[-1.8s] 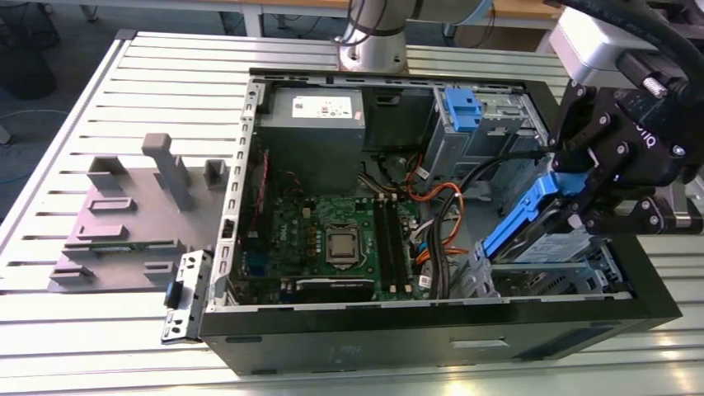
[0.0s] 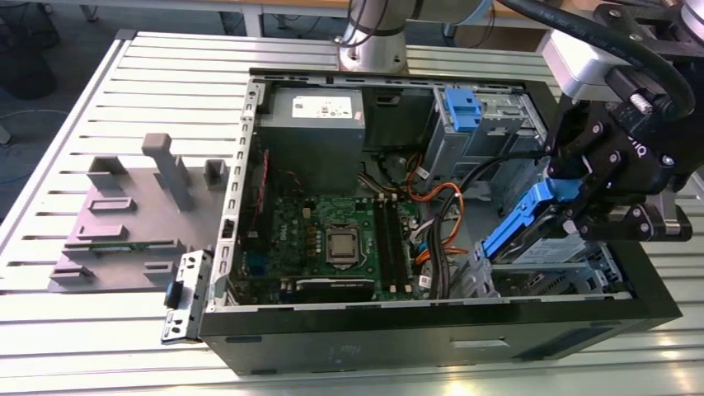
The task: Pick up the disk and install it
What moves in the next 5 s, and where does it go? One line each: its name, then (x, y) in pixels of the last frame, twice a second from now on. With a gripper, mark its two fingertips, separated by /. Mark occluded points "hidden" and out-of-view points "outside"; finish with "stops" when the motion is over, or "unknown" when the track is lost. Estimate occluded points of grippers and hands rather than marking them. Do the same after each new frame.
hard disk in blue caddy: (537, 225) (535, 235) (533, 245) (532, 254) stops
gripper: (550, 205)/(562, 231) (550, 204)/(562, 231) (548, 198)/(565, 237) (549, 202)/(563, 234) (552, 210)/(559, 225) (555, 217)/(556, 218) (555, 217)/(556, 218) (554, 219)/(554, 219) (552, 219)/(553, 219) (555, 218)/(556, 219) (564, 219)/(564, 220)

